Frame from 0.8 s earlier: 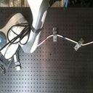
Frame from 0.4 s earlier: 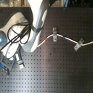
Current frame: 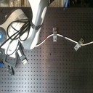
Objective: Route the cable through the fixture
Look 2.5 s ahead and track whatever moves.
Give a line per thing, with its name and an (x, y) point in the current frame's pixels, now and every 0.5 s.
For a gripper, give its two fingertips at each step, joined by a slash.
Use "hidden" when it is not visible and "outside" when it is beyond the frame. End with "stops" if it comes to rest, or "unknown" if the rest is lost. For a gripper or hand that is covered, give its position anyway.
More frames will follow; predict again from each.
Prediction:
robot's right gripper: (21, 41)/(22, 40) (22, 41)/(22, 40) (22, 42)/(22, 42) (23, 43)/(23, 42) (20, 44)/(20, 43) (21, 43)/(20, 42)

